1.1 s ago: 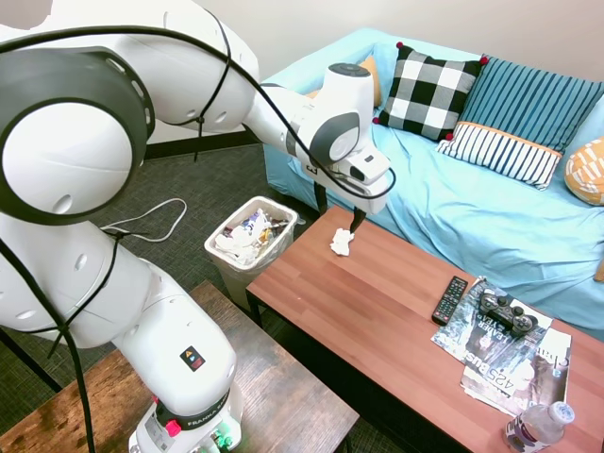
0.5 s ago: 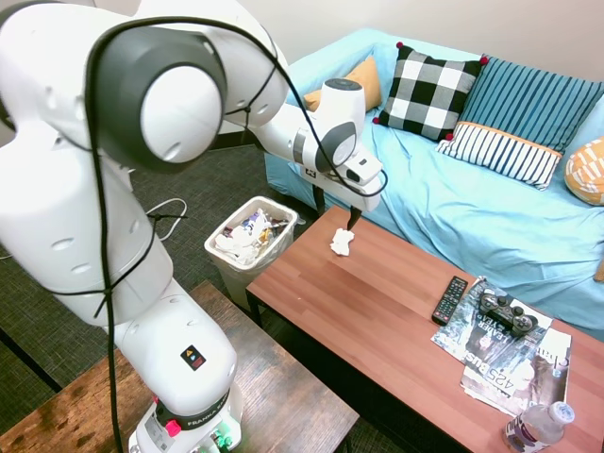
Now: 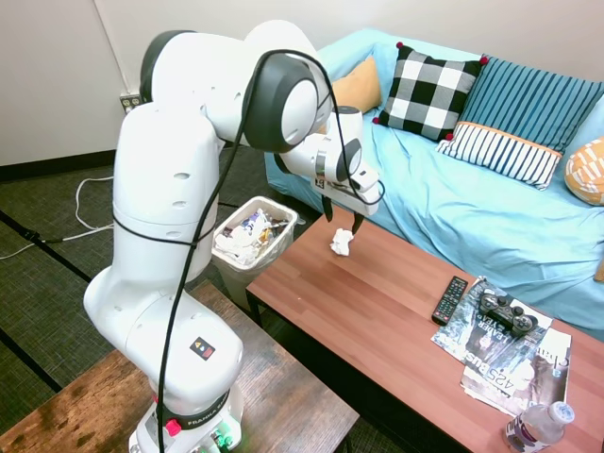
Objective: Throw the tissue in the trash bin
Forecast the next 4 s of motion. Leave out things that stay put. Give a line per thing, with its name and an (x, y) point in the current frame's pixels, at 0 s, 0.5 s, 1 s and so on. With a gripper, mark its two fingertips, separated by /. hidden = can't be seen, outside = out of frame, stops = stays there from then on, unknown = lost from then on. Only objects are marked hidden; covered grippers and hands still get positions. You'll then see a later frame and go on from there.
crumpled white tissue: (342, 243) (342, 243) (342, 243) (340, 242) (334, 233) (287, 204) (255, 212) (255, 215) (259, 223)
gripper: (353, 230)/(332, 218) (352, 241)/(332, 230) (353, 248)/(335, 237) (348, 244)/(336, 237) (341, 237)/(336, 234) (285, 207)/(284, 206) (252, 214)/(251, 213) (254, 210)/(253, 210) (263, 211)/(257, 209)

